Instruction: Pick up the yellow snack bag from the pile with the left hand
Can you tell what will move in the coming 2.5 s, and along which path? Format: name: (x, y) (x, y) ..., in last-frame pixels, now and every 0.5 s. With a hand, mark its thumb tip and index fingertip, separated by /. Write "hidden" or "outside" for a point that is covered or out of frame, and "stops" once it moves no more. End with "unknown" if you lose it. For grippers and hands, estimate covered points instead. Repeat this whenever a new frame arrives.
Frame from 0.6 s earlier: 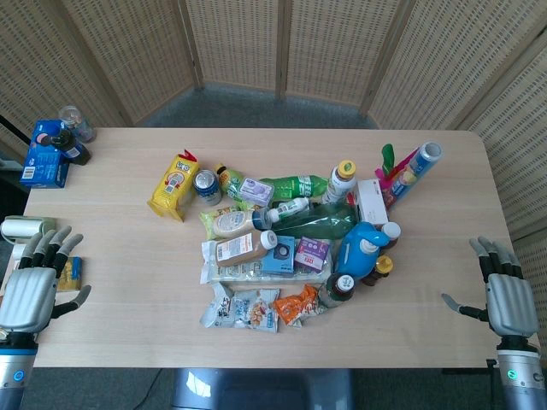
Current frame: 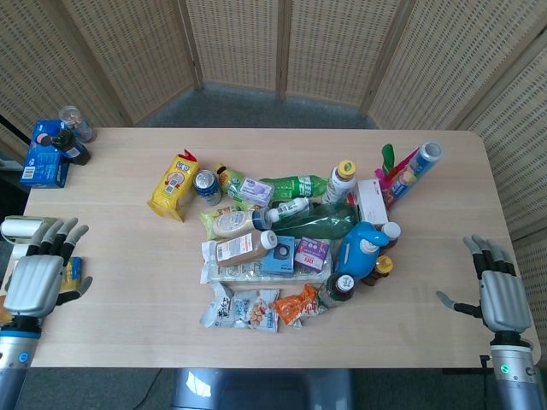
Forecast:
yellow snack bag: (174, 186) (174, 186) (176, 186) (179, 186) (162, 180) (132, 162)
left hand: (91, 278)/(87, 226) (104, 247)/(103, 197) (140, 229)/(142, 186) (174, 217)/(179, 182) (159, 208)/(161, 174) (130, 200)/(128, 158)
right hand: (438, 292)/(465, 238) (455, 297)/(488, 243) (471, 303)/(509, 252) (491, 311)/(535, 261) (486, 309)/(530, 259) (480, 308)/(521, 258)

